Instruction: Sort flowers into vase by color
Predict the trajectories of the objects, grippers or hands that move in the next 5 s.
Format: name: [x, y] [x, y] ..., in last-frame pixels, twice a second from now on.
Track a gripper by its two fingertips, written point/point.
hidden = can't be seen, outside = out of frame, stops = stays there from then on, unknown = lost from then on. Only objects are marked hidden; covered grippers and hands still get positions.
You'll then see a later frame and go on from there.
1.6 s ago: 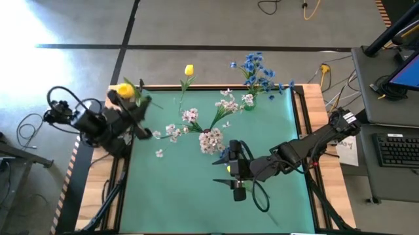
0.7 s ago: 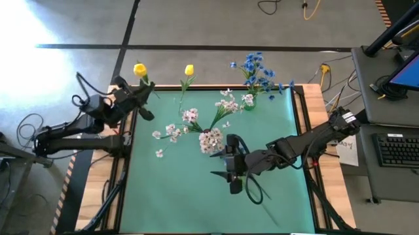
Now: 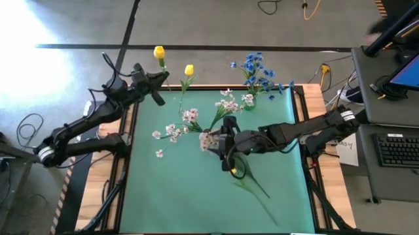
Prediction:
yellow tulip: [163, 66] [169, 65] [175, 64] [178, 68] [182, 82] stops
robot's left gripper: [168, 73]/[168, 73] [176, 72]/[176, 72] [179, 75]/[179, 75] [178, 77]/[180, 78] [175, 78]/[178, 82] [166, 88]/[169, 93] [171, 111]/[172, 117] [169, 121]/[169, 126] [163, 120]/[163, 126] stops
robot's right gripper: [209, 148]/[209, 136] [209, 145]/[210, 132] [209, 145]/[210, 133] [210, 145]/[211, 133] [211, 145]/[212, 133] [218, 143]/[219, 131] [235, 143]/[238, 133] [246, 155]/[250, 145] [248, 161]/[253, 153] [245, 173]/[249, 161] [243, 171]/[248, 161]

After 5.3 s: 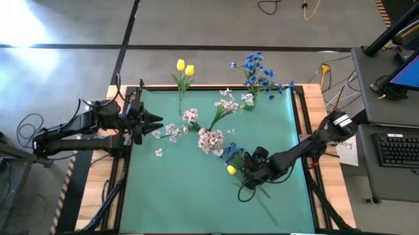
blue flower bunch: [241, 164] [241, 164] [243, 160] [244, 150] [248, 129] [256, 119] [264, 123] [267, 136] [261, 148] stops
robot's left gripper: [163, 120]/[163, 125] [163, 119]/[164, 125] [163, 119]/[164, 125] [163, 119]/[164, 125] [164, 113]/[164, 119] [172, 101]/[172, 109] [195, 121]/[194, 130] [211, 136]/[209, 147] [229, 144]/[226, 158] [246, 151]/[243, 165] [244, 158]/[244, 159]
robot's right gripper: [243, 172]/[248, 161] [242, 169]/[247, 161] [244, 165]/[245, 163] [244, 157]/[245, 157] [250, 139]/[250, 138] [255, 124]/[255, 124] [258, 120]/[258, 120] [258, 142]/[258, 142] [244, 152]/[244, 151] [242, 152]/[242, 152] [241, 154]/[241, 152]

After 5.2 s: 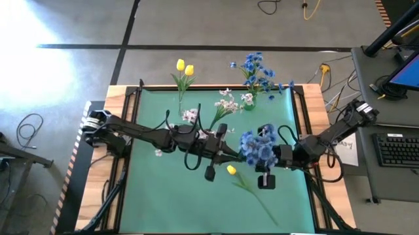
blue flower bunch: [257, 148] [259, 144] [260, 141] [262, 124] [264, 99] [266, 73] [266, 65] [267, 69] [268, 69] stops
robot's left gripper: [243, 158]/[243, 159] [241, 149]/[241, 149] [241, 149]/[241, 149] [235, 144]/[235, 151] [213, 131]/[213, 140] [204, 127]/[204, 136] stops
robot's right gripper: [240, 156]/[240, 149] [238, 151]/[240, 138] [239, 145]/[240, 142] [247, 133]/[247, 132] [266, 92]/[267, 91] [263, 74]/[264, 74] [258, 71]/[258, 71] [260, 73]/[260, 72] [260, 73]/[261, 73] stops

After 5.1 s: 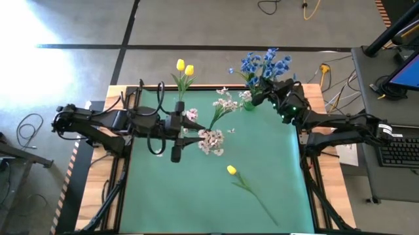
blue flower bunch: [270, 72] [267, 73] [261, 77] [262, 80] [262, 83] [261, 83] [260, 82] stops
robot's right gripper: [261, 76]/[262, 75] [260, 77]/[261, 76] [256, 80]/[256, 80] [255, 81]/[256, 81] [255, 82]/[260, 79] [254, 85]/[260, 82] [252, 88]/[259, 83] [255, 90]/[265, 85] [253, 89]/[259, 85] [256, 86]/[257, 86] [255, 88]/[256, 88]

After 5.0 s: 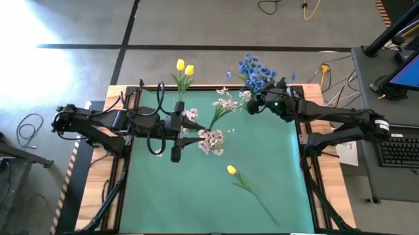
yellow tulip: [248, 189] [248, 189] [248, 189] [248, 189] [248, 189] [248, 189] [248, 189] [249, 189] [242, 186] [236, 174] [235, 159]
robot's left gripper: [205, 130]/[205, 139] [205, 130]/[205, 139] [205, 130]/[205, 139] [205, 130]/[204, 139] [198, 135]/[198, 143] [198, 136]/[198, 144] [198, 136]/[198, 144] [198, 136]/[198, 144] [198, 136]/[198, 144] [207, 146]/[205, 154] [225, 150]/[221, 164]
robot's right gripper: [255, 88]/[256, 88] [253, 90]/[254, 90] [253, 94]/[261, 89] [255, 99]/[264, 92] [252, 151]/[254, 142] [250, 179]/[254, 170] [241, 188]/[245, 180] [243, 184]/[243, 183] [244, 182]/[244, 182] [231, 175]/[231, 175] [229, 159]/[229, 159]

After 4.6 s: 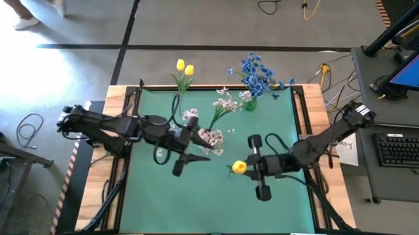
yellow tulip: [236, 168] [235, 156] [233, 151] [235, 150] [229, 146] [196, 108] [170, 74] [168, 64] [172, 62] [175, 63] [178, 65]
robot's left gripper: [212, 148]/[209, 158] [227, 152]/[223, 166] [228, 152]/[226, 158] [227, 155]/[227, 155] [223, 152]/[223, 152] [196, 123]/[196, 123] [173, 82]/[173, 82] [167, 69]/[167, 69] [172, 70]/[172, 70] [176, 70]/[176, 70] [177, 72]/[177, 72]
robot's right gripper: [231, 170]/[231, 170] [229, 157]/[229, 157] [228, 152]/[228, 152] [227, 151]/[227, 151] [232, 150]/[232, 139] [232, 146]/[233, 133] [230, 149]/[231, 136] stops

